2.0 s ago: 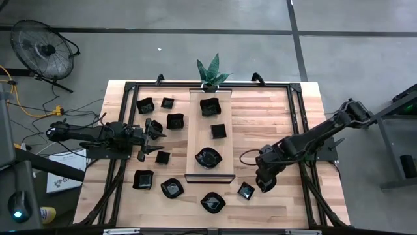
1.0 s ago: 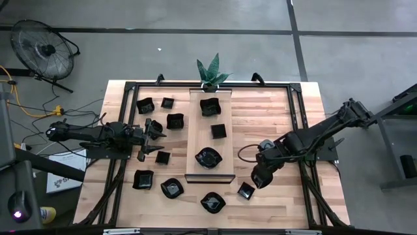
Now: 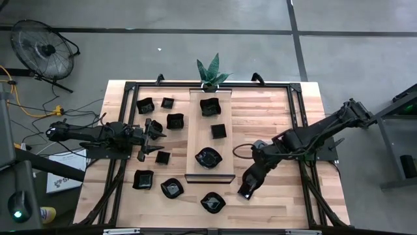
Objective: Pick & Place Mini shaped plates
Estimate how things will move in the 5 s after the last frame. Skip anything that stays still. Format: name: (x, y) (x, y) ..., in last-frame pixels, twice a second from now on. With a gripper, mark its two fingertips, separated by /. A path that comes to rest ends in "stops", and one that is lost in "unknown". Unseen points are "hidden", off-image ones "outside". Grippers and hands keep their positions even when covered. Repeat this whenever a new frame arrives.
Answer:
black rounded bowl: (253, 180) (253, 174) (246, 159) (233, 152) (222, 152) (211, 152) (208, 153) (206, 154) (205, 154) (216, 149) (215, 149)
robot's right gripper: (258, 171)/(258, 171) (259, 163)/(259, 163) (250, 148)/(250, 148) (234, 142)/(234, 142) (220, 141)/(220, 141) (212, 134)/(212, 134) (214, 146)/(214, 146) (209, 147)/(209, 147) (215, 153)/(215, 153) (227, 146)/(227, 146) (235, 146)/(235, 146)

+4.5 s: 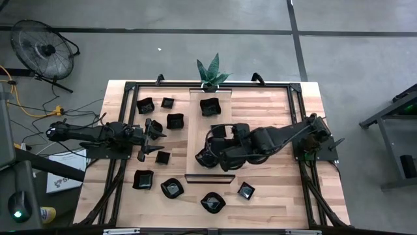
black rounded bowl: (216, 149) (215, 149) (213, 149) (205, 158) stops
robot's right gripper: (227, 146)/(227, 146) (235, 146)/(235, 146) (222, 149)/(222, 149) (215, 158)/(215, 158) (219, 159)/(219, 159) (218, 157)/(218, 157) (217, 158)/(218, 158) (217, 158)/(219, 158) (232, 161)/(235, 161) (262, 175)/(265, 174) (261, 199)/(263, 197)

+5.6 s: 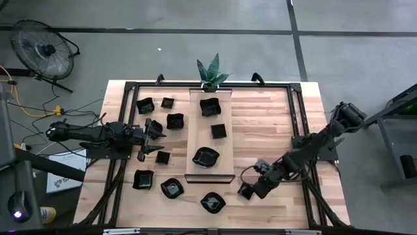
robot's right gripper: (259, 188)/(260, 186) (254, 187)/(254, 185) (251, 188)/(252, 187) (250, 190)/(251, 189) (248, 189)/(249, 187) (248, 189)/(249, 187) (248, 190)/(249, 187) (247, 192)/(248, 189) stops

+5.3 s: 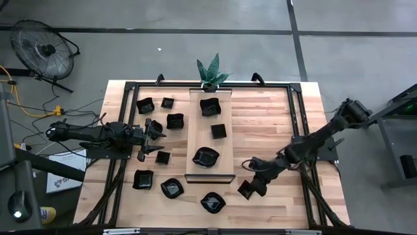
small black square dish: (246, 189) (244, 178) (236, 159) (227, 144) (218, 131) (217, 129) (218, 130) stops
robot's right gripper: (249, 188)/(249, 188) (246, 177)/(246, 177) (237, 158)/(237, 158) (227, 130)/(227, 130) (220, 127)/(221, 127) (224, 128)/(224, 128) (222, 130)/(223, 129) (221, 129)/(224, 128) (225, 130)/(227, 129) (236, 154)/(238, 152) (248, 186)/(249, 182)

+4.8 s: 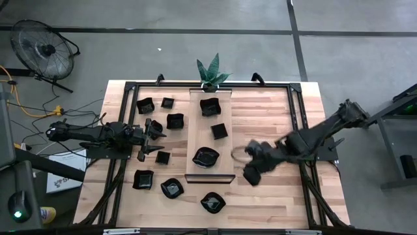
black rounded bowl: (213, 202) (213, 202) (213, 202) (213, 202) (213, 202) (213, 202) (211, 202) (210, 201) (208, 201) (204, 204) (199, 205)
robot's right gripper: (243, 171)/(245, 168) (247, 206)/(247, 202) (229, 214)/(227, 210) (224, 210)/(223, 207) (223, 210)/(221, 207) (222, 209)/(220, 206) (222, 209)/(221, 206) (221, 206)/(221, 206) (217, 207)/(217, 207) (214, 210)/(214, 210) (209, 211)/(209, 211)

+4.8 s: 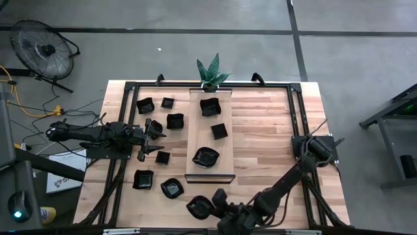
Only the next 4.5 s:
black rounded bowl: (200, 208) (197, 200) (202, 178) (209, 163) (214, 159) (212, 157) (207, 155) stops
robot's right gripper: (211, 213)/(211, 213) (209, 204)/(209, 204) (213, 183)/(213, 183) (221, 165)/(221, 165) (228, 159)/(228, 159) (222, 159)/(222, 158) (215, 158)/(215, 158) stops

